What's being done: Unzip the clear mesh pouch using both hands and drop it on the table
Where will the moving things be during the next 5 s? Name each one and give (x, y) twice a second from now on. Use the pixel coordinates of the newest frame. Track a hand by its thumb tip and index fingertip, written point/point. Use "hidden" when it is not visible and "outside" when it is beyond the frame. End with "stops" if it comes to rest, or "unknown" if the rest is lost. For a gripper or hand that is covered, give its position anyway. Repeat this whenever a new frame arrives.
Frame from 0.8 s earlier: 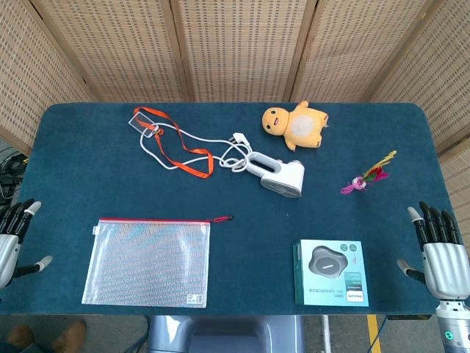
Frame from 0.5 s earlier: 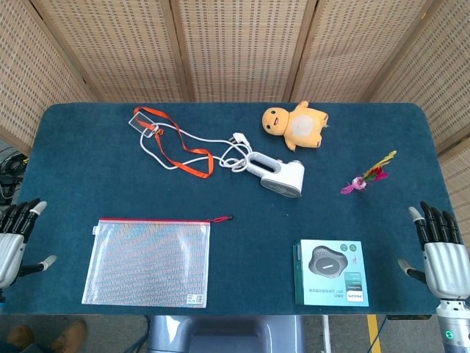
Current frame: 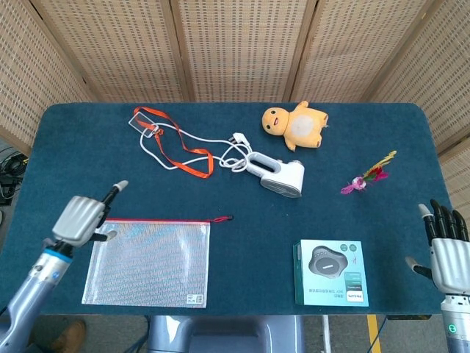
clear mesh pouch with red zipper: (149, 263) (149, 263) (149, 263) (149, 263) (149, 263) (149, 263) (149, 263) (170, 250) (190, 239) (204, 232) (211, 230)
left robot hand: (115, 233)/(126, 182) (191, 226)/(206, 199) (212, 217)/(219, 207) (219, 223)/(225, 213) (222, 224)/(228, 216) (221, 224)/(225, 219) (221, 220)/(224, 216) (224, 203)/(227, 199) (231, 190)/(234, 186) (241, 186)/(244, 181) (249, 184)/(252, 179)
right robot hand: (407, 258)/(420, 205) (410, 258)/(424, 205) (410, 258)/(423, 206) (412, 260)/(425, 207) (413, 260)/(427, 207) (413, 260)/(427, 207) (411, 260)/(424, 207) (372, 242)/(379, 190) (325, 227)/(325, 181) (274, 219)/(270, 183) (250, 218)/(255, 182)

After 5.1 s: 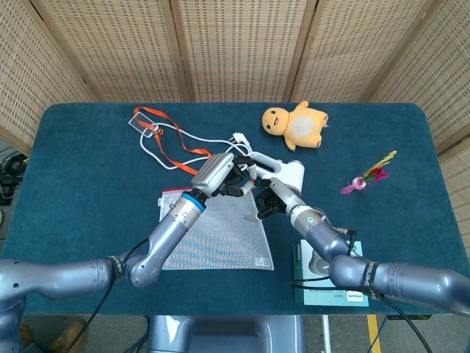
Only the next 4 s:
clear mesh pouch with red zipper: (213, 229) (214, 229) (215, 227) (218, 227) (231, 227) (241, 208) (249, 196) (245, 197) (224, 212)
left robot hand: (251, 184)/(254, 179) (252, 185)/(255, 180) (250, 185)/(253, 180) (236, 181)/(239, 176) (222, 179)/(224, 174) (198, 176)/(200, 171) (175, 173)/(176, 168) (164, 173)/(164, 161) (159, 176)/(159, 138)
right robot hand: (246, 218)/(253, 182) (240, 210)/(253, 175) (247, 199)/(254, 175) (247, 193)/(250, 178) (250, 185)/(253, 170) (268, 167)/(274, 154) (287, 157)/(296, 146) (296, 161)/(307, 143) (297, 176)/(319, 129)

